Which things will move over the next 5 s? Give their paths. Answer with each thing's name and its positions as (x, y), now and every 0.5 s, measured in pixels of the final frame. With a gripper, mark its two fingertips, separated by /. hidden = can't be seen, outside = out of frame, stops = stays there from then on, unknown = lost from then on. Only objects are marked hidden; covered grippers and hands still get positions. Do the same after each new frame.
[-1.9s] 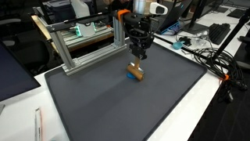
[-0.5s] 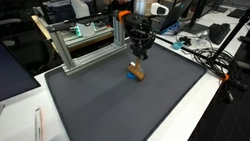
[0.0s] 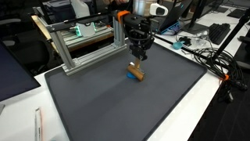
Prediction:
wooden roller with black grip: (137, 66) (136, 66) (136, 67) (134, 68) (133, 68) (134, 68) (136, 67) (135, 67) (134, 68) (132, 69) (130, 70)
gripper: (142, 56)/(136, 52) (141, 56)/(135, 53) (140, 57)/(135, 53) (139, 57)/(133, 53) (138, 58)/(132, 54) (139, 57)/(134, 54) (141, 56)/(135, 53) (144, 55)/(138, 51) (143, 55)/(137, 52) (138, 58)/(132, 54) (136, 60)/(131, 56)

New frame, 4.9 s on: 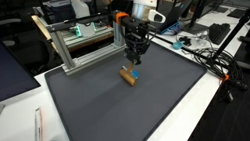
wooden roller with black grip: (130, 70) (130, 70) (128, 61) (130, 50) (131, 45) (133, 39) (134, 41) (134, 47) (134, 53) (134, 58) (134, 62)
gripper: (136, 60)/(130, 56) (136, 59)/(131, 56) (130, 50)/(126, 46) (131, 37)/(130, 33) (129, 34)/(131, 29) (130, 26)/(136, 23) (131, 30)/(138, 27) (131, 31)/(138, 28) (132, 43)/(139, 40) (131, 51)/(138, 48) (131, 53)/(138, 51)

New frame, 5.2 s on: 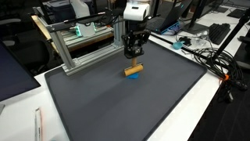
gripper: (131, 54)/(138, 52) (131, 56)/(138, 54) (132, 57)/(139, 55) (133, 58)/(140, 55) stops

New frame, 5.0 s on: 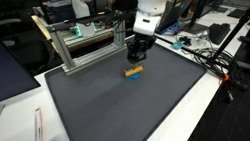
wooden roller with black grip: (135, 65) (135, 66) (136, 66) (137, 67) (139, 71) (138, 72) (135, 67) (135, 62) (134, 64) (134, 65) (135, 66)
gripper: (134, 59)/(141, 57) (134, 59)/(141, 57) (134, 59)/(142, 57) (134, 59)/(142, 57) (137, 65)/(145, 63) (136, 65)/(144, 63) (130, 57)/(138, 55) (132, 53)/(140, 51) (131, 56)/(138, 53) (132, 57)/(139, 54) (133, 57)/(140, 55)

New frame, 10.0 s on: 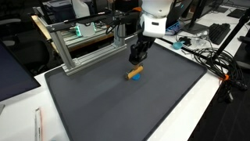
wooden roller with black grip: (136, 67) (136, 67) (135, 66) (135, 66) (135, 65) (134, 65) (134, 65) (133, 64) (132, 61) (130, 52) (131, 50)
gripper: (135, 60)/(141, 56) (135, 60)/(141, 56) (135, 59)/(141, 56) (135, 59)/(140, 55) (135, 59)/(140, 55) (135, 59)/(140, 55) (134, 59)/(140, 55) (133, 59)/(139, 56) (130, 56)/(138, 53) (125, 42)/(134, 40) (123, 38)/(132, 38)

